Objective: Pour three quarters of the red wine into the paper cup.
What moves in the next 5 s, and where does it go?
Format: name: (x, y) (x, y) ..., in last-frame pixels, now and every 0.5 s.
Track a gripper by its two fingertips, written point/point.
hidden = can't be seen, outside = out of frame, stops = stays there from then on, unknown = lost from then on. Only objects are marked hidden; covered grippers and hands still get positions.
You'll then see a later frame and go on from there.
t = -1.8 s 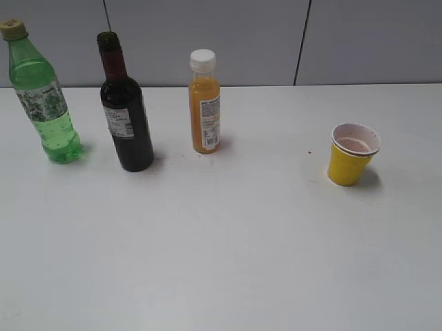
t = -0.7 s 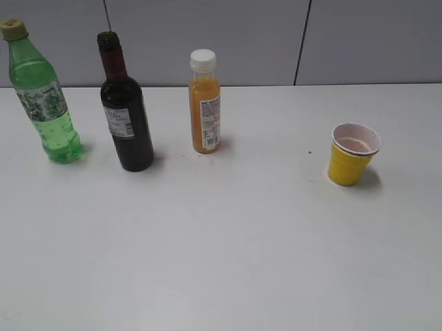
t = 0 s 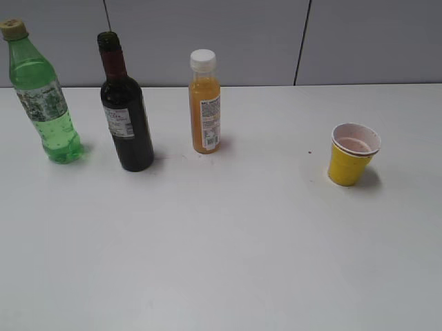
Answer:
robot's right gripper: outside outside outside outside outside outside (405, 171)/outside (377, 210)/(413, 202) (352, 190)/(384, 179) (343, 180)/(373, 169) (337, 175)/(366, 164)

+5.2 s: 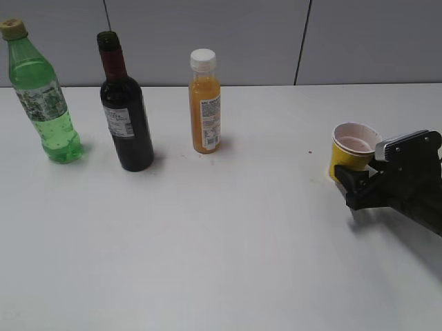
yellow paper cup: (354, 153) (354, 152) (353, 152) (353, 152) (355, 150) (342, 147) (305, 156) (268, 165) (239, 175) (231, 186) (224, 196)
robot's right gripper: (337, 168)/(365, 157) (333, 170)/(361, 159) (327, 171)/(354, 159) (326, 167)/(354, 155) (329, 162)/(350, 153) (319, 159)/(336, 148) (287, 180)/(297, 164) (252, 196)/(258, 178) (211, 206)/(213, 185) (208, 215)/(208, 194) (208, 222)/(208, 202)

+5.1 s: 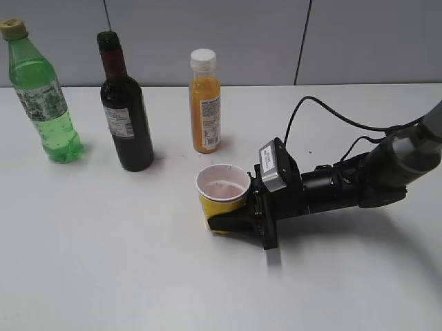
robot's right gripper: (208, 224)/(208, 204) (210, 238)/(208, 205) (218, 241)/(216, 207) (234, 237)/(228, 203) (273, 173)/(273, 140) (372, 26)/outside outside outside stops

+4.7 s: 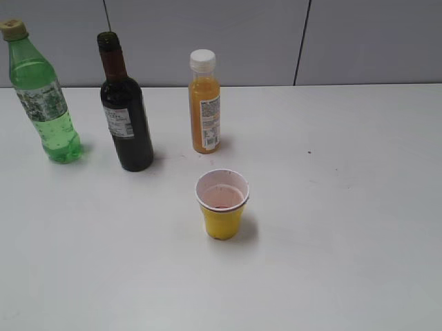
robot's left gripper: outside outside outside outside outside outside outside outside outside outside/(35, 109) (29, 95)/(69, 109)

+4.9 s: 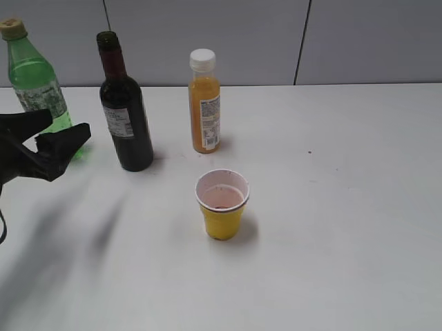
dark red wine bottle: (125, 108) (125, 108) (125, 107) (125, 106) (128, 106) (130, 105) (130, 105) (130, 105) (131, 105) (132, 104) (138, 105)
robot's left gripper: (23, 100)/(63, 112) (60, 100)/(96, 117) (79, 104)/(111, 123) (80, 95)/(113, 106) (101, 95)/(131, 104) (115, 92)/(144, 102) (119, 94)/(147, 102) (119, 94)/(145, 102) (120, 92)/(145, 100) (122, 84)/(148, 95) (124, 55)/(150, 74)

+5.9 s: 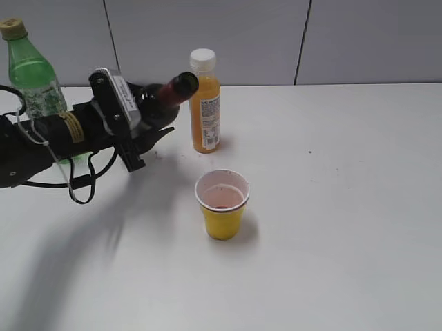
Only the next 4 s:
dark red wine bottle: (148, 105) (153, 115) (157, 120) (161, 124) stops
robot's left gripper: (139, 77)/(156, 108) (142, 81)/(155, 114) (147, 82)/(156, 115) (151, 83)/(157, 116) (157, 84)/(159, 116) (158, 84)/(158, 116) (158, 84)/(157, 115) (157, 80)/(156, 112) (156, 79)/(155, 110)

